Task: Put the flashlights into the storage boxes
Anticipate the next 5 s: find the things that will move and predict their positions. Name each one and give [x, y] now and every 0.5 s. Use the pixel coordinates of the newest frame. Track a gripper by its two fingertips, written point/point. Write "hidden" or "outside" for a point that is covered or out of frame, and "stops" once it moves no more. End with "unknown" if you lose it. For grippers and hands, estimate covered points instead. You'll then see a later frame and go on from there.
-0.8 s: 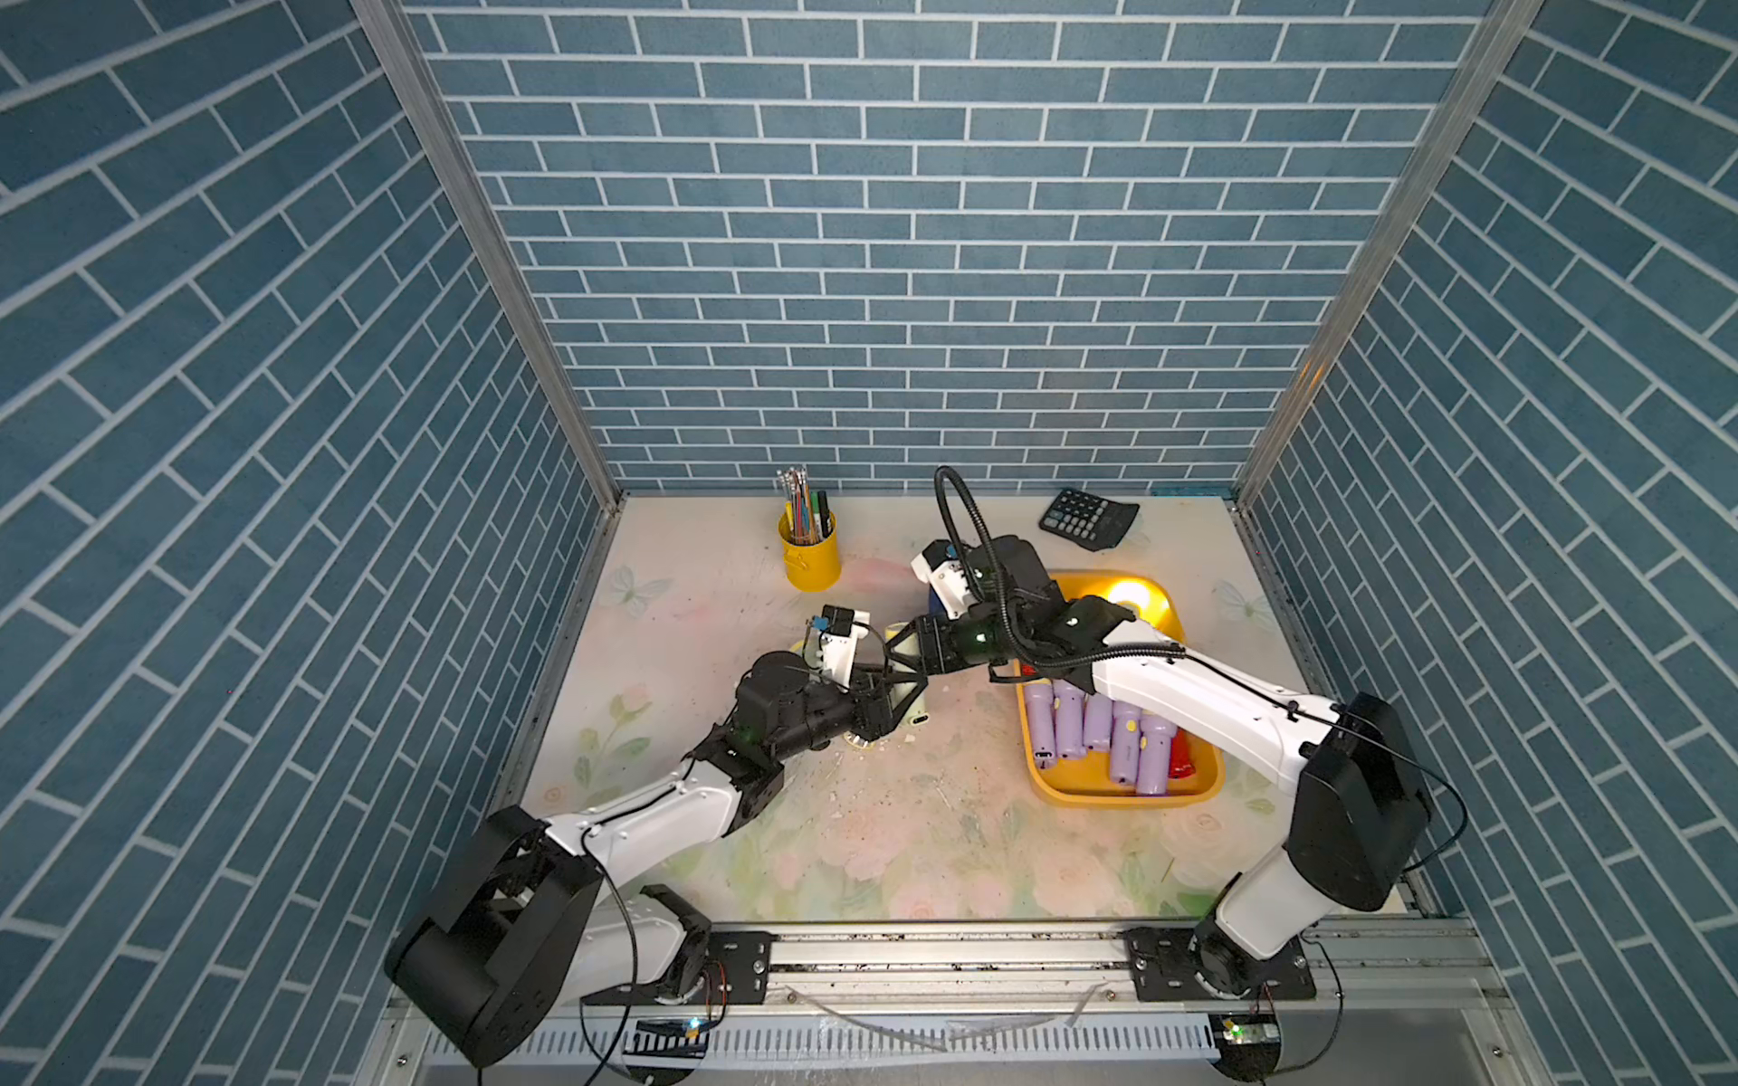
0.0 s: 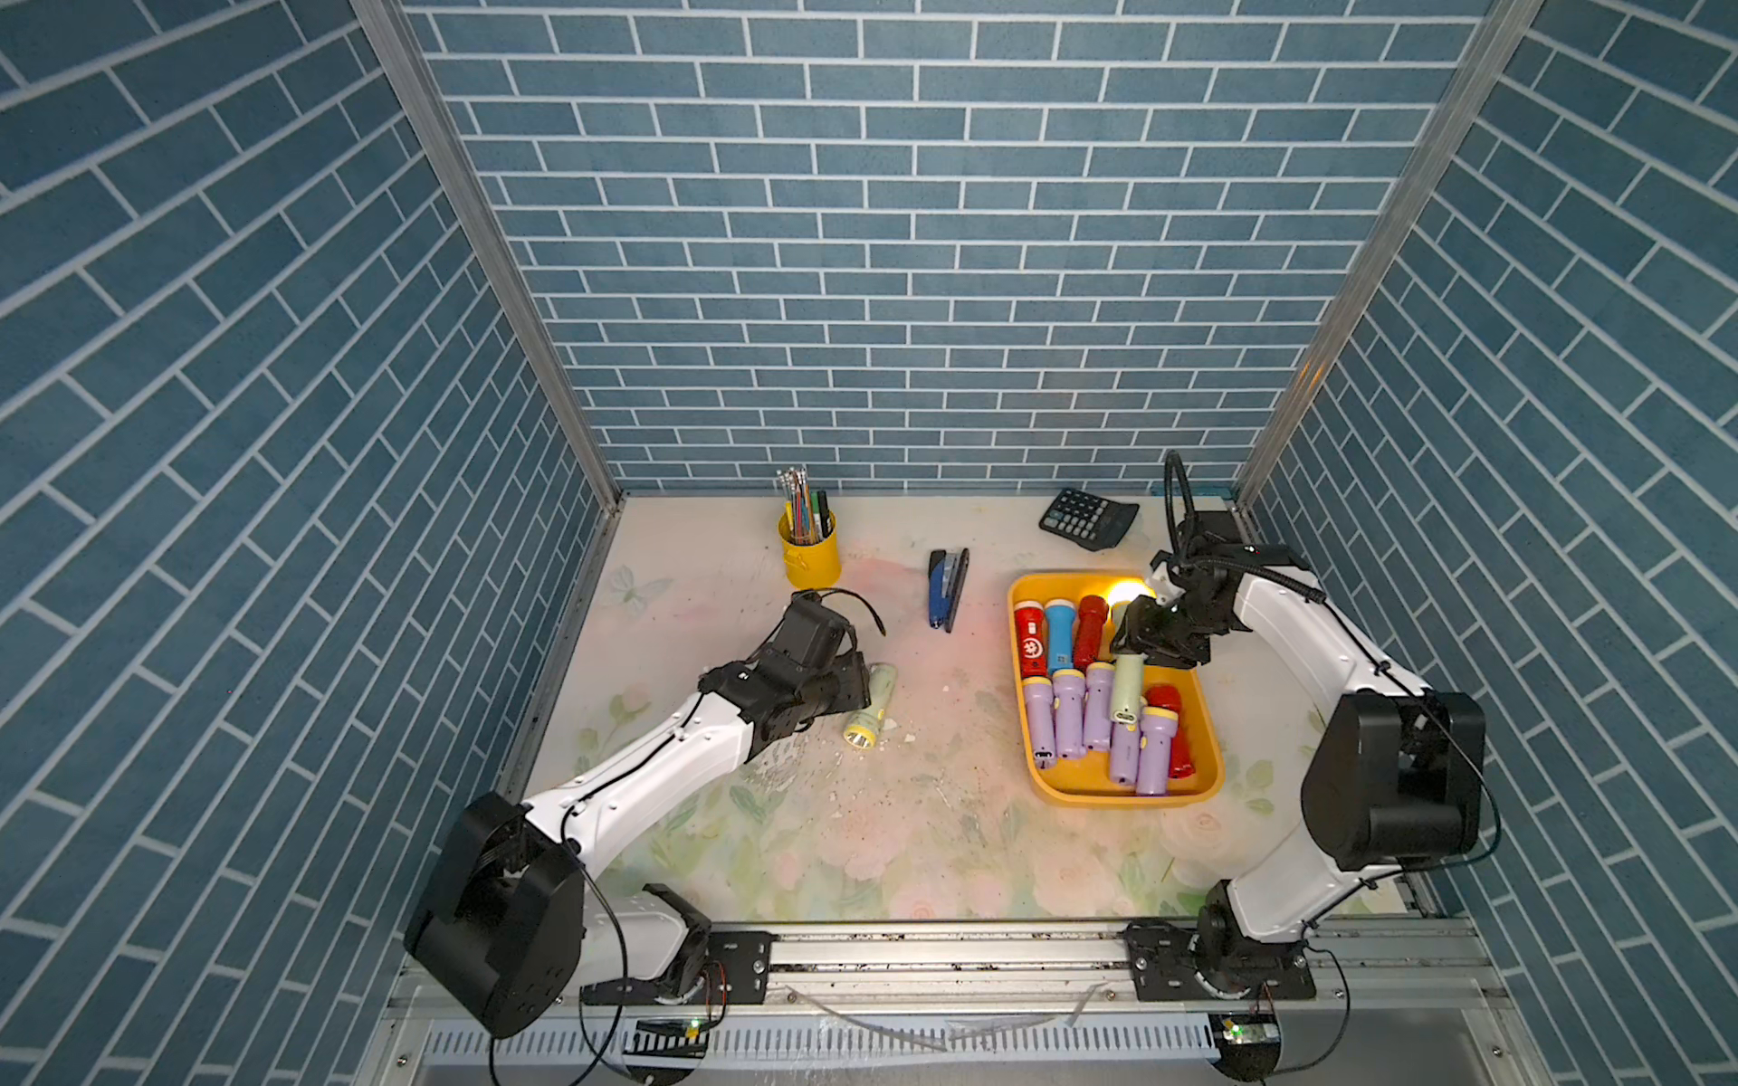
pale green flashlight: hidden hidden hidden hidden [1005, 665] [1047, 709] [1093, 747] stops
robot's left gripper: [825, 683]/[866, 676] [799, 711]/[842, 698] [807, 697]/[841, 688] [820, 685]/[843, 680] [936, 646]/[962, 644] [1049, 710]/[1075, 713] [1021, 687]/[1064, 692] [854, 694]/[896, 687] [774, 717]/[812, 697] [753, 723]/[788, 699] [753, 726]/[788, 703]
robot's right gripper: [1112, 649]/[1140, 658] [1134, 605]/[1177, 614] [1143, 596]/[1189, 606] [1110, 648]/[1152, 658] [1129, 720]/[1177, 735] [1138, 734]/[1186, 752] [1124, 726]/[1171, 741] [1010, 713]/[1040, 683] [931, 713]/[922, 668] [894, 720]/[876, 679] [896, 729]/[878, 692]

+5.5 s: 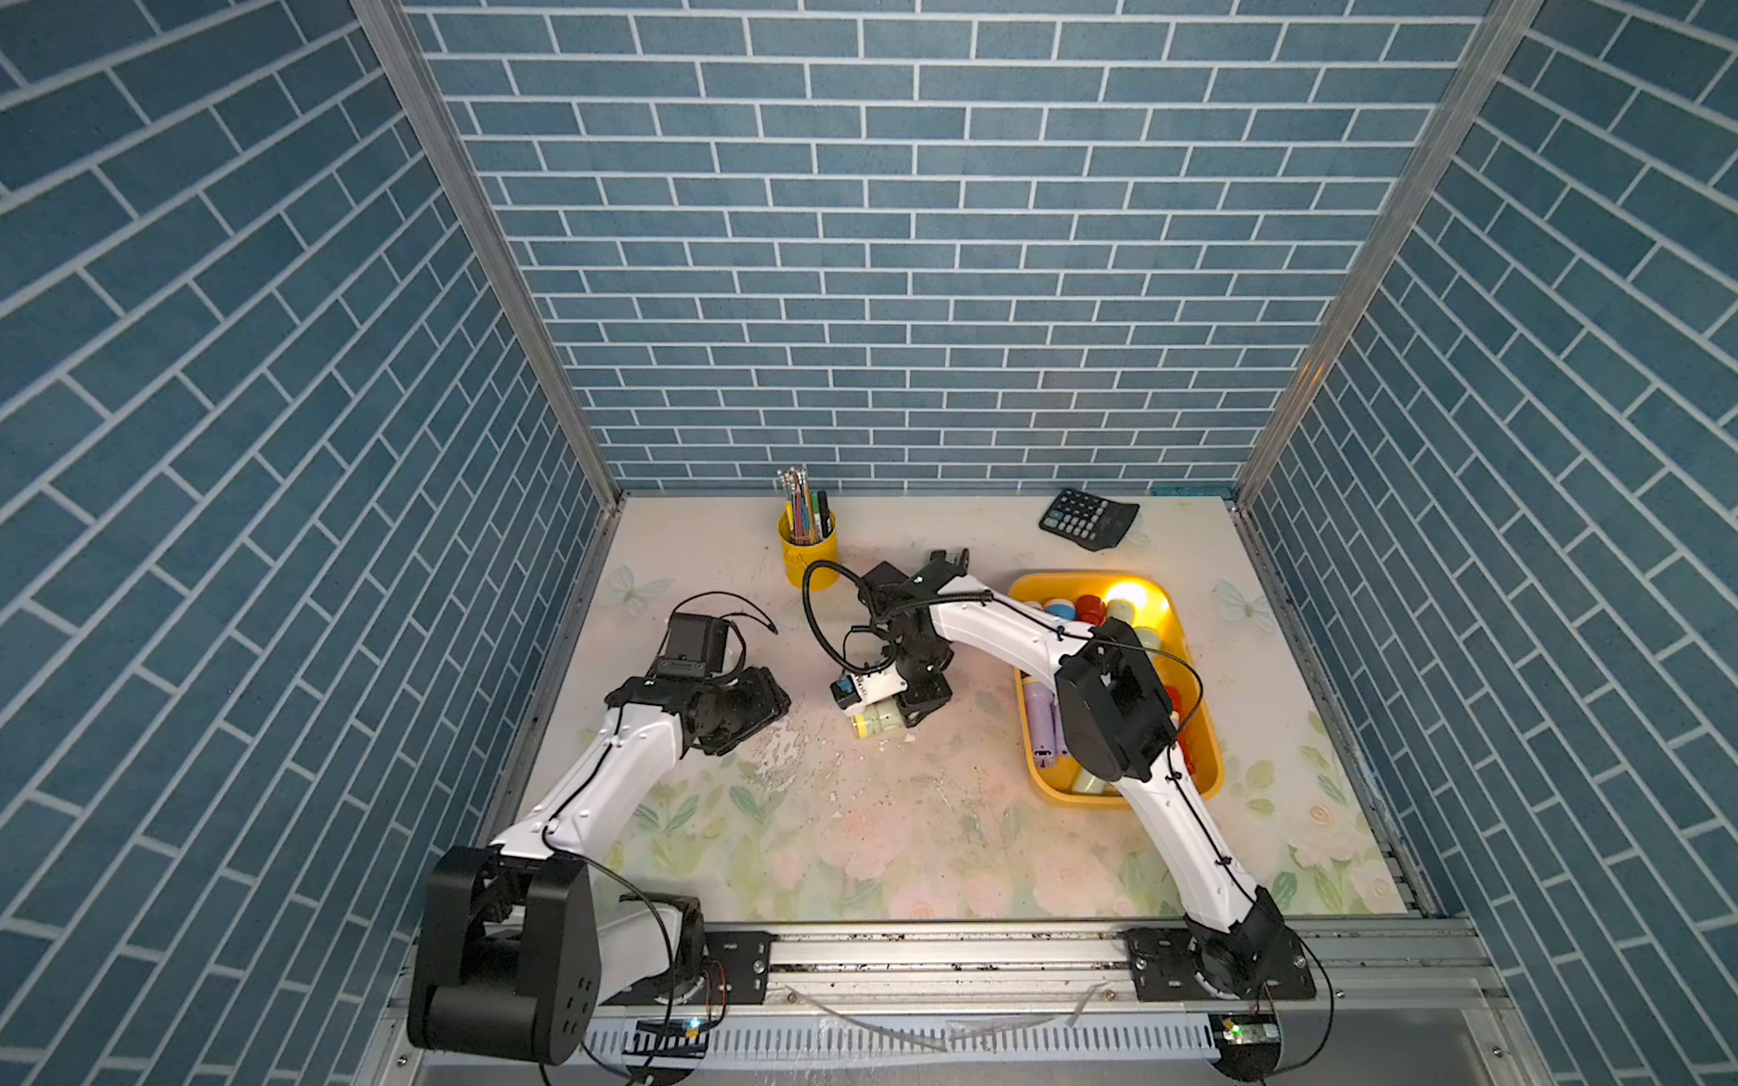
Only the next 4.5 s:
pale green flashlight: [1138, 662] [1138, 662] hidden hidden [1138, 662] [1068, 658] [1026, 665] stops
pale green flashlight: [1105, 752] [1105, 752] [1105, 752] [1107, 752] [1106, 752] [1051, 759] [1011, 770] stops
pale green flashlight: [885, 711] [942, 640] [1030, 669] [1075, 722] [1075, 746] [1018, 762] [978, 773] stops
yellow storage box: [1113, 690] [1113, 690] [1113, 690] [1113, 690] [1113, 690] [1044, 694] [1002, 703] stops
robot's left gripper: [753, 724]/[789, 701] [760, 712]/[795, 690] [847, 685]/[883, 673] [871, 675]/[909, 664] [855, 663]/[895, 652] [786, 650]/[829, 631] [702, 638]/[769, 619] [661, 675]/[730, 667] [657, 646]/[724, 638] [663, 643]/[730, 637]
robot's right gripper: [911, 724]/[901, 704] [936, 680]/[940, 658] [1040, 688]/[1063, 688] [1052, 704]/[1093, 716] [1179, 642]/[1221, 679] [1096, 631]/[1136, 658] [1100, 612]/[1150, 645] [1153, 637]/[1215, 651] stops

